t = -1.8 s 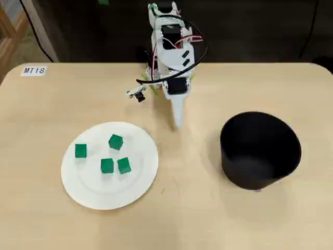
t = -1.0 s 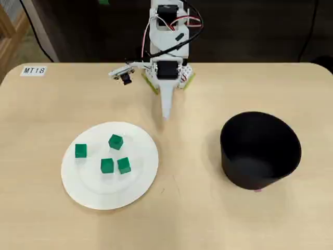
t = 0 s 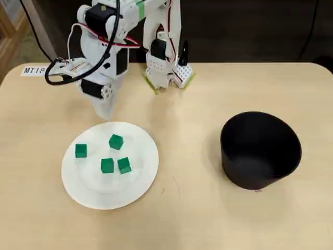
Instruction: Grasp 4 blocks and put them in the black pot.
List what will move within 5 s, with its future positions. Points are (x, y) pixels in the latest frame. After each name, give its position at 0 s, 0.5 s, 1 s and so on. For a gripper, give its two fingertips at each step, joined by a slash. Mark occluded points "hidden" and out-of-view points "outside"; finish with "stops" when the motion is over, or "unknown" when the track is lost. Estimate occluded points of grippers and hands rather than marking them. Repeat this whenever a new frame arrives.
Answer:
green cube: (81, 151) (81, 151) (81, 151) (81, 151) (81, 151) (79, 152) (78, 153) (132, 178) (258, 138) (268, 135) (246, 153)
white robot gripper: (107, 119)/(109, 117) (97, 125)/(100, 124) (86, 134)/(91, 132) (69, 148)/(97, 139) (64, 156)/(90, 142) (67, 156)/(88, 145) (70, 156)/(86, 148) (129, 182)/(135, 170) (265, 141)/(252, 133) (275, 138)/(260, 131) (273, 146)/(254, 137)

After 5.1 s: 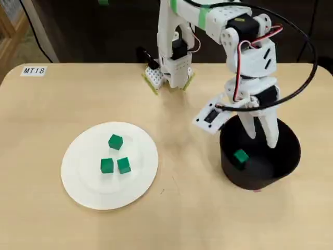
green cube: (124, 166) (124, 166) (124, 166) (124, 166) (124, 166) (124, 166) (124, 168) (125, 168) (131, 167) (159, 156) (187, 145)
white robot gripper: (273, 147)/(253, 137) (157, 142)/(157, 139) (137, 142)/(137, 139) (137, 148)/(138, 143) (132, 154)/(134, 148) (121, 163)/(124, 153) (119, 173)/(122, 155) (123, 176)/(125, 158) (132, 175)/(132, 158) (160, 163)/(159, 149) (188, 150)/(186, 139)

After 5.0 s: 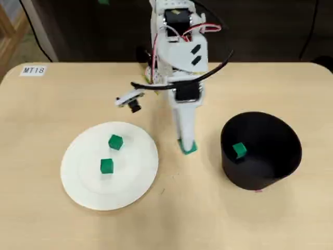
green cube: (187, 145) (223, 139) (259, 132) (241, 169) stops
white robot gripper: (188, 150)/(186, 139) (226, 143)/(219, 134) (264, 136)/(251, 129) (248, 138)/(245, 136) (133, 137)/(134, 133) (109, 150)/(111, 145) (104, 165)/(105, 157) (108, 177)/(109, 157) (107, 175)/(109, 156) (107, 171)/(109, 155) (107, 168)/(109, 154)

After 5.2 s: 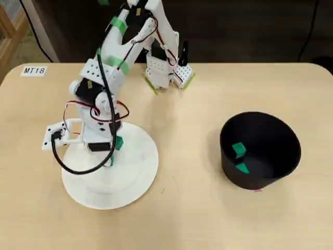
green cube: (107, 159) (122, 158) (221, 136) (262, 126) (266, 138) (262, 148) (261, 152) stops
white robot gripper: (107, 166)/(109, 153) (124, 162)/(125, 150) (227, 137)/(220, 128) (269, 125)/(257, 119) (267, 133)/(257, 128) (252, 135)/(247, 132) (165, 126)/(165, 124) (107, 127)/(109, 124) (104, 143)/(110, 132) (98, 157)/(109, 137) (97, 160)/(111, 136)

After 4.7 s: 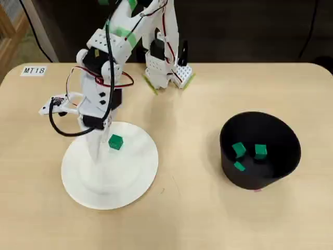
green cube: (116, 142) (116, 142) (116, 142) (116, 142) (112, 144) (167, 137) (235, 127) (259, 131) (267, 142) (265, 156) (263, 167)
white robot gripper: (94, 161)/(106, 140) (99, 159)/(115, 134) (105, 159)/(122, 130) (108, 156)/(120, 135) (106, 155)/(116, 137) (169, 145)/(168, 131) (243, 134)/(231, 122) (271, 134)/(254, 125) (280, 140)/(260, 135) (211, 135)/(202, 131) (159, 130)/(159, 127)

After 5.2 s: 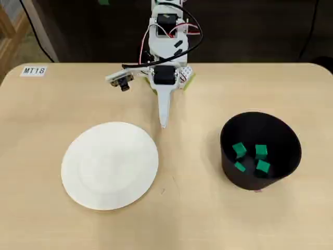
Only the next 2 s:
white robot gripper: (163, 127)/(163, 124) (168, 132)/(168, 130) (172, 132)/(172, 130) stops

